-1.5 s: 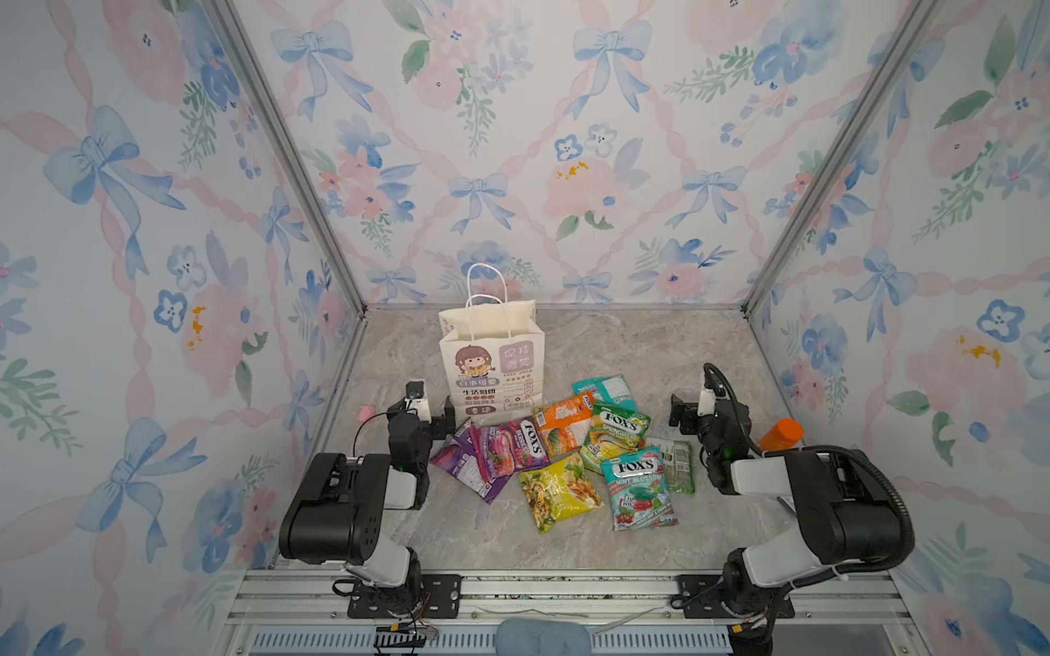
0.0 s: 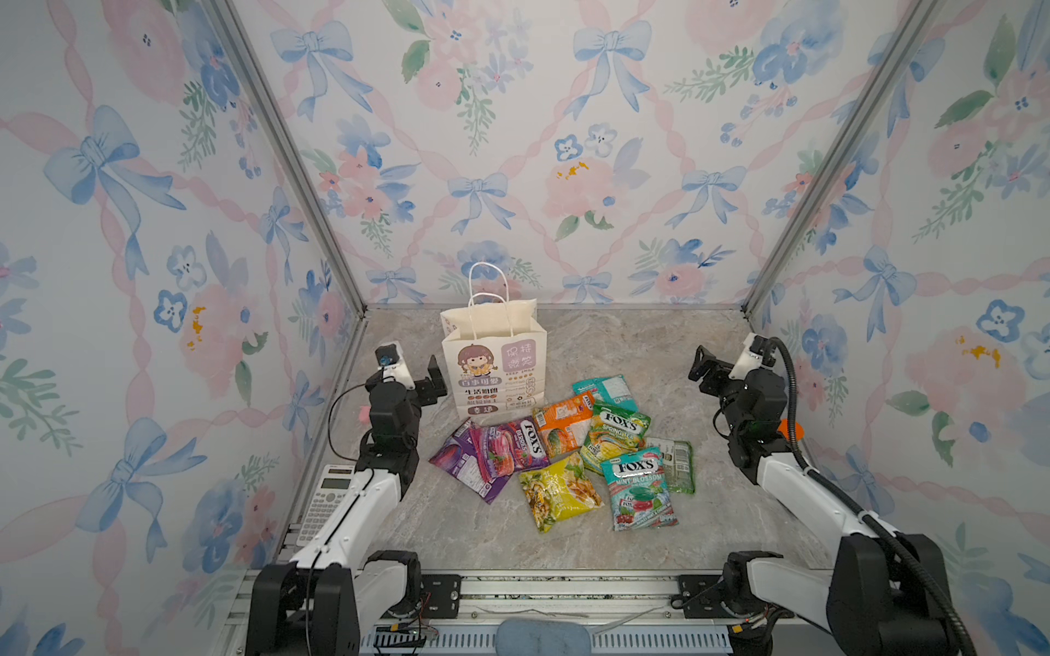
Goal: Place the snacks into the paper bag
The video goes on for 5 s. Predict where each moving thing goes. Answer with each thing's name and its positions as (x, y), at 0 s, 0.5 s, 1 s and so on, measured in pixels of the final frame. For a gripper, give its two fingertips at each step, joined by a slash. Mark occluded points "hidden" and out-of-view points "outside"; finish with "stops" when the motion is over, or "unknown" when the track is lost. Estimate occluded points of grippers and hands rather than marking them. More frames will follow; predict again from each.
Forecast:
paper bag: (494, 356) (494, 356) (494, 356) (494, 356) (494, 356) (495, 356) (496, 356) (495, 352) (475, 343) (451, 333) (443, 336)
left gripper: (413, 364)/(433, 356) (428, 321)/(439, 330) (443, 277)/(445, 303) (454, 264)/(456, 289) (466, 279)/(463, 302) (462, 293)/(457, 317) (472, 303)/(463, 327) (478, 307)/(469, 326) (455, 307)/(451, 325) (427, 308)/(428, 325) (416, 312)/(418, 327)
right gripper: (689, 376)/(701, 346) (667, 381)/(675, 354) (645, 387)/(650, 362) (635, 389)/(640, 364) (633, 389)/(638, 364) (631, 388)/(636, 363) (628, 386)/(633, 361) (628, 385)/(632, 359) (570, 412)/(570, 389) (497, 446)/(492, 426) (480, 452)/(468, 421)

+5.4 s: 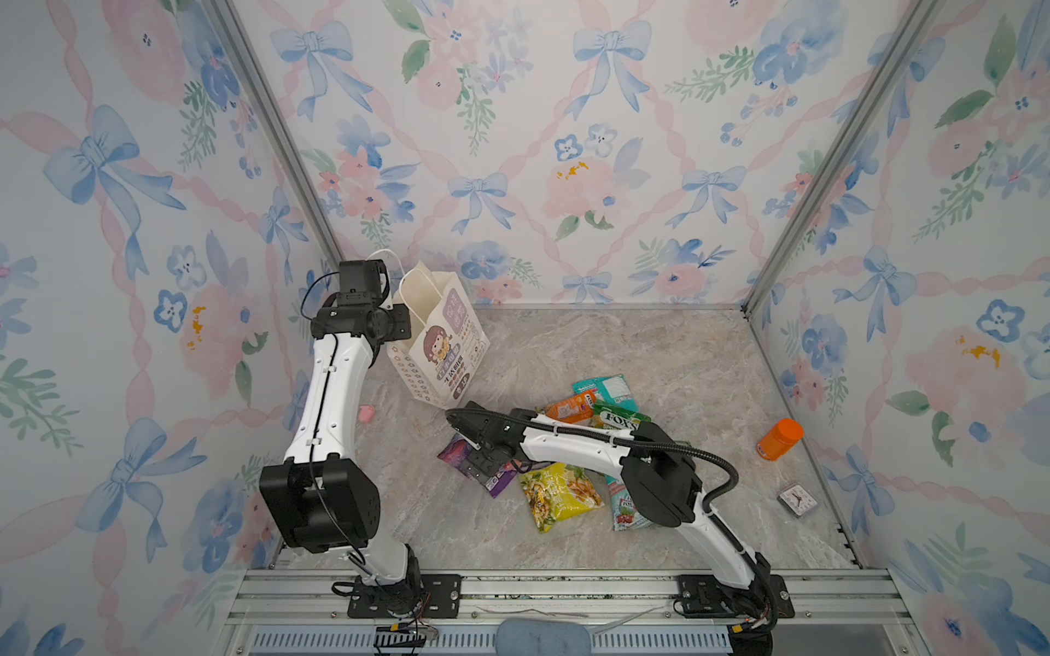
paper bag: (436, 338) (451, 348) (463, 364) (464, 366) (461, 361) (465, 358) stops
pink Fox's candy bag: (512, 449) (568, 435) (576, 433) (576, 433) (576, 433) (576, 433) (574, 434) (571, 432) (562, 404) (533, 335) (484, 294)
yellow snack bag: (559, 492) (577, 499) stops
purple snack packet: (479, 459) (530, 443) stops
orange snack packet: (574, 420) (622, 407) stops
teal snack pouch: (605, 399) (640, 384) hidden (645, 382) (645, 382) (645, 382) (645, 382) (645, 382) (645, 382) (645, 382) hidden
yellow-green Fox's candy bag: (614, 438) (644, 436) stops
left gripper: (407, 315)/(409, 330) (420, 324)/(422, 338) (432, 326)/(433, 342) (435, 315)/(436, 333) (438, 318)/(439, 334) (441, 317)/(441, 333) stops
right gripper: (464, 458)/(448, 417) (529, 453)/(520, 430) (542, 419)/(531, 399) (559, 409)/(546, 391) (561, 420)/(552, 400) (550, 437)/(540, 419) (549, 452)/(538, 436) (551, 447)/(540, 433) (552, 415)/(544, 402) (540, 346)/(536, 333) (493, 307)/(490, 296)

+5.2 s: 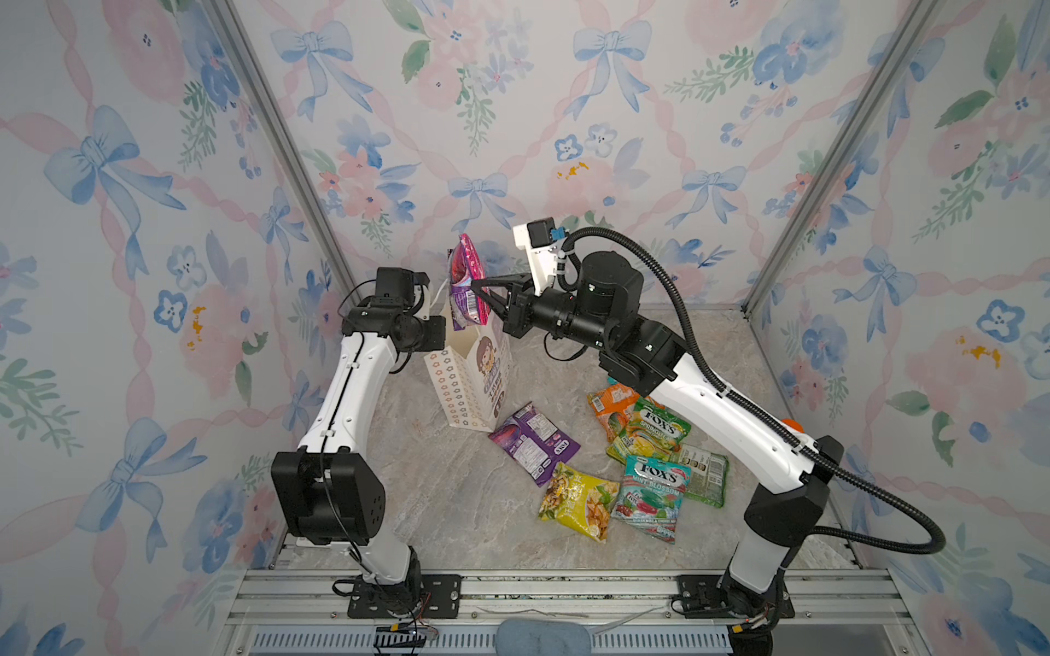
pink Fox's candy bag: (468, 280) (450, 273) (475, 280) (482, 297) (482, 298) hidden hidden hidden hidden hidden hidden
right gripper: (477, 294)/(474, 284) (459, 285)/(455, 275) (480, 287)/(477, 277) (487, 302)/(485, 293) (494, 310)/(485, 293) (526, 353)/(508, 328) (576, 433)/(563, 413) (603, 487)/(593, 468) (604, 502)/(593, 486) (600, 495)/(590, 485) (596, 489)/(587, 478)

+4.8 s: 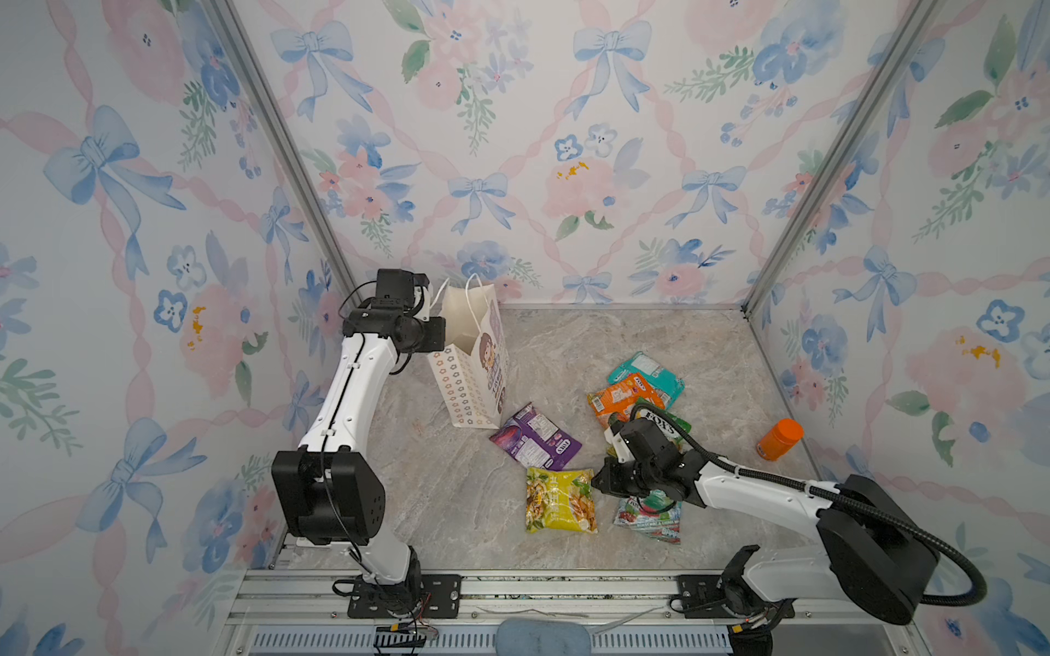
yellow snack bag: (561, 500) (561, 495) (561, 492) (555, 473) (546, 437) (542, 354) (514, 298) (482, 293) (477, 291) (492, 290) (490, 304)
right gripper: (599, 489)/(591, 479) (593, 490)/(583, 478) (582, 486)/(574, 477) (576, 464)/(571, 458) (573, 429)/(568, 423) (570, 354)/(565, 347) (544, 301)/(539, 293) (512, 297)/(508, 287) (504, 296)/(501, 285) (513, 300)/(511, 288) (504, 313)/(501, 303)

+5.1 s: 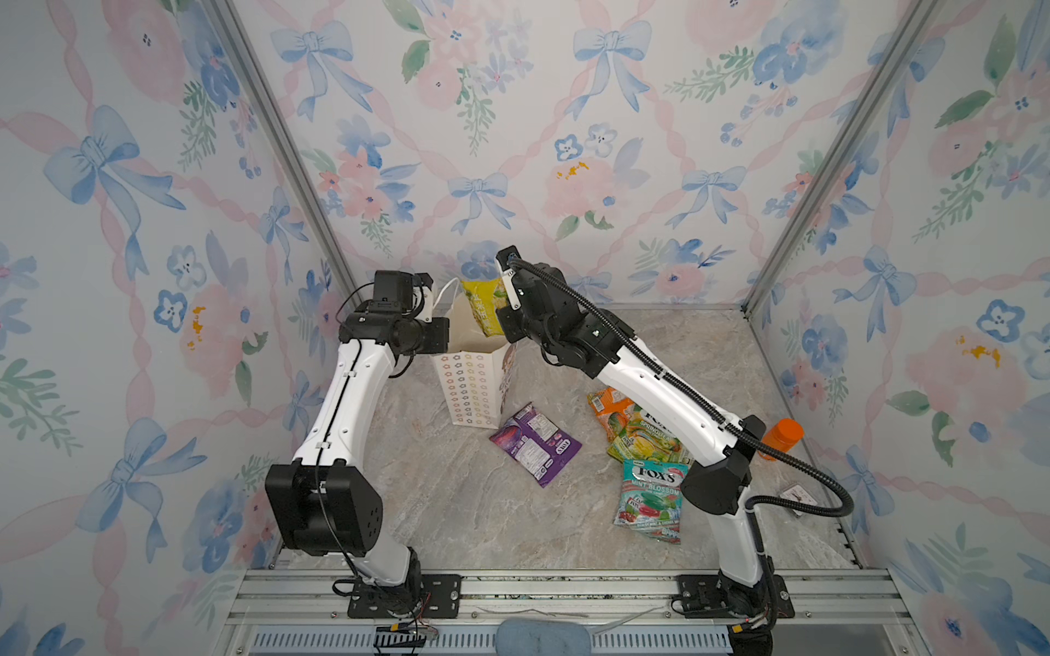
yellow snack bag: (489, 307) (487, 341) hidden hidden hidden hidden hidden hidden hidden hidden hidden
teal Fox's candy bag: (651, 500) (651, 500) (651, 500) (651, 500) (651, 500) (651, 500) (628, 500) (617, 500) (612, 497) (610, 446) (566, 354)
right gripper: (502, 315)/(499, 305) (499, 339)/(487, 307) (539, 352)/(524, 325) (601, 412)/(589, 390) (639, 458)/(635, 437) (646, 491)/(647, 469) (634, 490)/(625, 473) (632, 496)/(619, 482) (632, 499)/(625, 490) (619, 446)/(614, 440) (581, 358)/(576, 350)

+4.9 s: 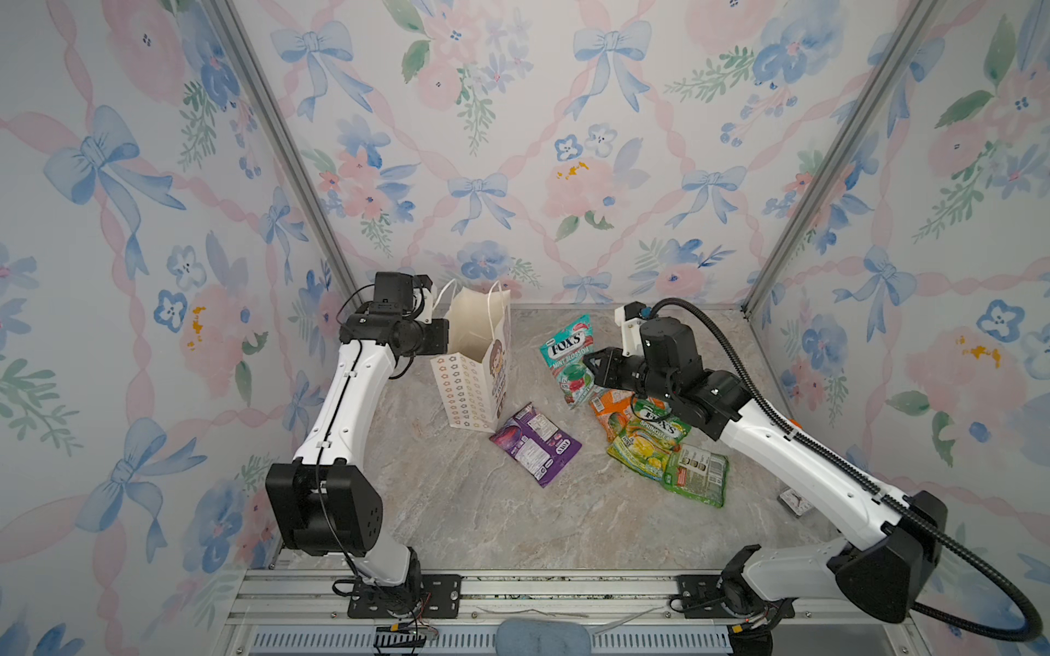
teal Fox's candy bag: (574, 361) (515, 312) (467, 299) (470, 292) (490, 286) (496, 288) (500, 292) (501, 301) (500, 312) (501, 313) (491, 315)
right gripper: (587, 364)/(582, 356) (538, 319)/(533, 311) (488, 302)/(483, 294) (488, 294)/(483, 286) (509, 291)/(506, 281) (514, 294)/(511, 284) (516, 299)/(514, 288) (514, 308)/(512, 297) (511, 318)/(508, 306) (512, 317)/(509, 305) (503, 317)/(499, 306)

